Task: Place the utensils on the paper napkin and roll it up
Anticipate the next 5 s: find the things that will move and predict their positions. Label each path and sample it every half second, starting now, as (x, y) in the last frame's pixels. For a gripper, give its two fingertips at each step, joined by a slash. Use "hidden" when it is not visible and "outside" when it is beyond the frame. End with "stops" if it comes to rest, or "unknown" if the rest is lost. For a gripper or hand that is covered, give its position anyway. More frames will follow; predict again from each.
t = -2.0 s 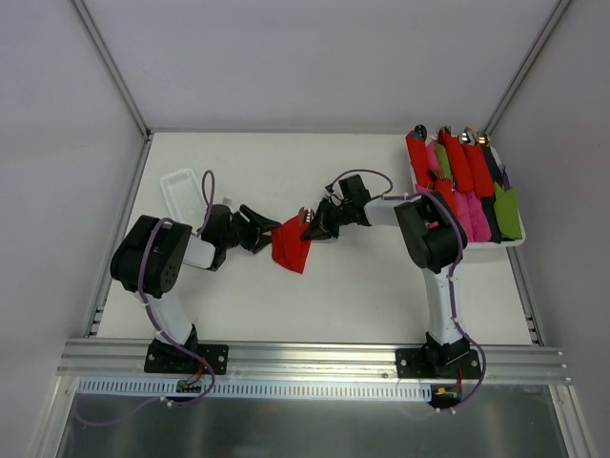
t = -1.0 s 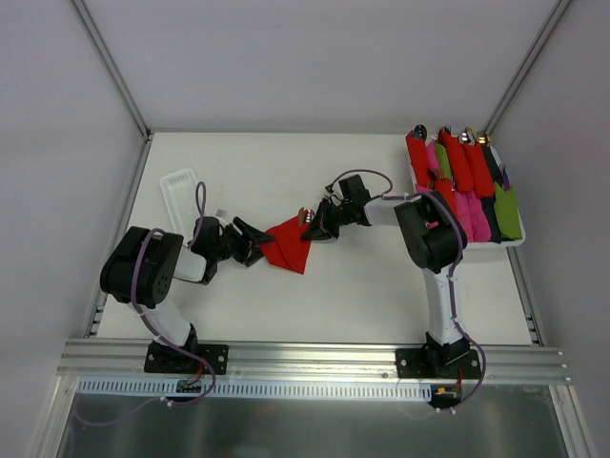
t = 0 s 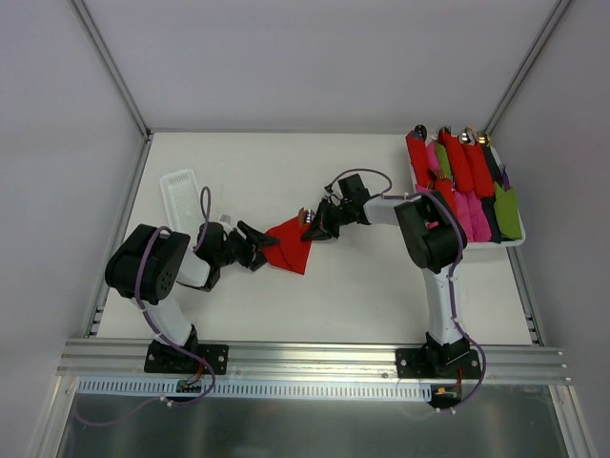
robot's left gripper: (274, 253)/(279, 240) (286, 263)/(291, 250) (270, 251)/(274, 238) (270, 248)/(274, 236) (271, 237)/(274, 229) (276, 225)/(276, 225) (300, 231)/(300, 231) (311, 239)/(311, 235) (287, 235)/(291, 227) (282, 243)/(289, 233) (275, 241)/(282, 229)

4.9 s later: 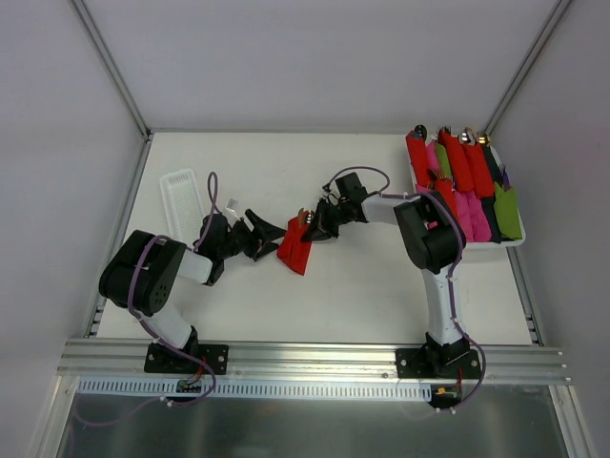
robot's left gripper: (278, 243)/(285, 231) (273, 250)/(278, 232) (272, 253)/(277, 234) (270, 254)/(274, 235) (269, 255)/(274, 237) (270, 253)/(274, 235) (272, 247)/(275, 234) (277, 239)/(277, 237) (294, 233)/(294, 233) (306, 247)/(306, 247) (307, 257)/(307, 257)

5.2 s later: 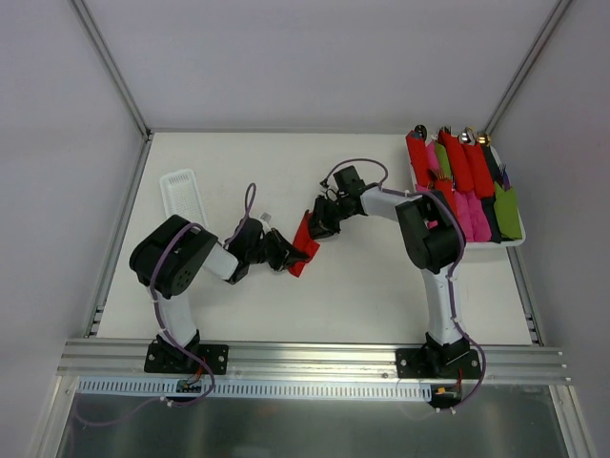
robot's left gripper: (308, 257)/(308, 257) (309, 258)/(309, 258) (309, 258)/(309, 258) (305, 258)/(312, 253) (299, 242)/(309, 238) (292, 250)/(300, 245) (289, 249)/(299, 244) (289, 248)/(294, 245) (297, 255)/(297, 255) (297, 268)/(298, 268) (298, 256)/(302, 255)
robot's right gripper: (303, 237)/(305, 239) (313, 223)/(314, 224) (302, 226)/(303, 227) (311, 236)/(311, 236) stops

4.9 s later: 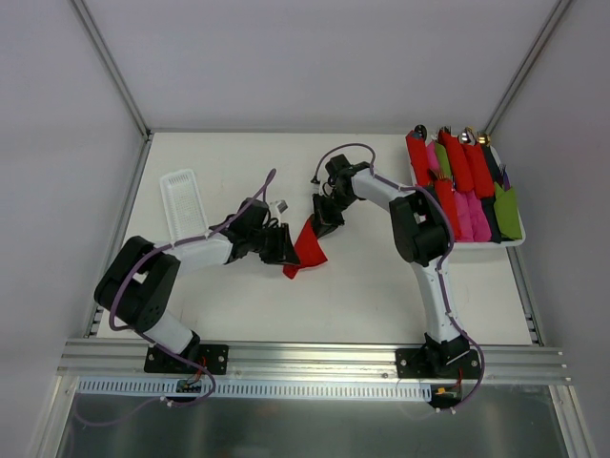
red paper napkin: (306, 250) (306, 251) (307, 251) (308, 249) (308, 248) (306, 248) (306, 249) (306, 255) (305, 267) (306, 273) (306, 273)
shiny metal spoon: hidden hidden hidden (303, 242) hidden hidden hidden hidden hidden hidden (299, 266)
copper-coloured knife: hidden hidden hidden (300, 242) hidden (297, 241) hidden hidden hidden hidden (296, 266)
robot's left gripper: (295, 262)/(300, 262) (302, 259)/(303, 258) (301, 268)/(302, 267) (303, 266)/(303, 266) (305, 263)/(306, 263) (303, 262)/(304, 261) (300, 262)/(302, 260) (299, 273)/(299, 273) (302, 289)/(305, 286) (304, 287)/(304, 287) (302, 291)/(302, 291)
robot's right gripper: (313, 240)/(313, 240) (313, 240)/(313, 240) (313, 239)/(313, 239) (325, 208)/(327, 208) (295, 226)/(297, 227) (299, 242)/(300, 243) (299, 243)/(299, 243) (300, 250)/(300, 250) (299, 266)/(299, 266) stops

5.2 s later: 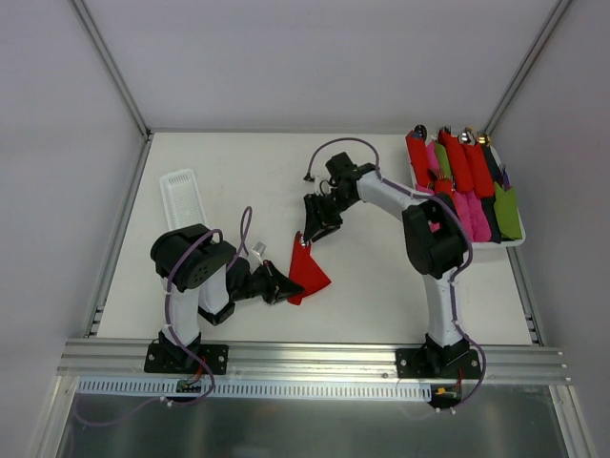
red paper napkin: (306, 273) (306, 273) (305, 273) (304, 274) (302, 271) (300, 260) (303, 251) (308, 256) (306, 266) stops
shiny metal spoon: (299, 266) hidden hidden (297, 267) (297, 264) (298, 253) (300, 244) (301, 249) (297, 260) stops
copper-coloured knife: (296, 266) (296, 266) (296, 267) (295, 267) (295, 264) (296, 253) (298, 243) (298, 246) (294, 256) stops
robot's left gripper: (302, 291)/(302, 291) (302, 291)/(302, 290) (302, 290)/(302, 290) (300, 290)/(301, 290) (297, 288)/(301, 283) (283, 256)/(293, 253) (268, 242)/(279, 244) (277, 230)/(281, 242) (295, 248)/(294, 265) (300, 254)/(298, 265) (300, 259)/(300, 261)
robot's right gripper: (304, 242)/(311, 241) (303, 251)/(316, 251) (301, 262)/(310, 261) (303, 265)/(303, 265) (303, 263)/(303, 263) (303, 251)/(303, 251) (302, 235)/(302, 235) (308, 249)/(308, 249) (301, 258)/(301, 258) stops

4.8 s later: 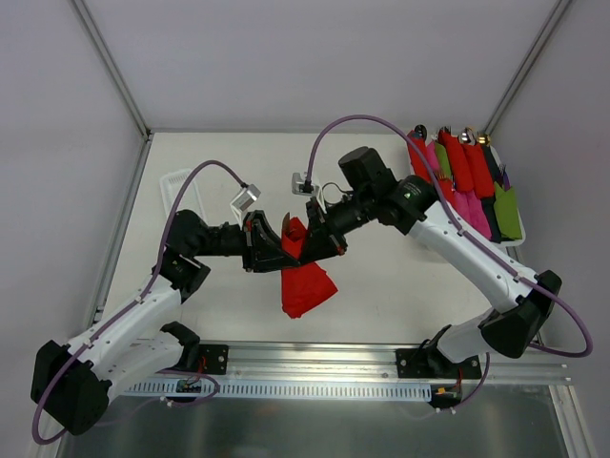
red paper napkin: (304, 273) (306, 264) (295, 220) (283, 203) (279, 203) (279, 203) (280, 201) (285, 206) (289, 209) stops
shiny metal spoon: (295, 265) (297, 259) (285, 219) (274, 204) (270, 204) (270, 204) (271, 202) (275, 206) (280, 209) (283, 211) (286, 213)
copper-coloured knife: (290, 262) (291, 255) (277, 216) (264, 202) (260, 203) (260, 203) (258, 202) (264, 207) (269, 208) (272, 210) (275, 210)
robot's left gripper: (300, 257)/(300, 261) (301, 250)/(300, 251) (286, 203)/(287, 204) (260, 188)/(261, 188) (261, 194)/(262, 193) (261, 194)/(262, 193) (261, 193)/(262, 192) (266, 194)/(266, 194) (274, 198)/(274, 198) (278, 199)/(279, 199) (282, 199)/(282, 199)
robot's right gripper: (298, 262)/(298, 262) (305, 246)/(305, 240) (332, 195)/(337, 188) (316, 201)/(324, 195) (298, 217)/(309, 207) (295, 222)/(302, 216) (305, 215)/(305, 215) (324, 206)/(327, 204) (326, 193)/(330, 184) (294, 222)/(303, 207) (294, 228)/(307, 208)

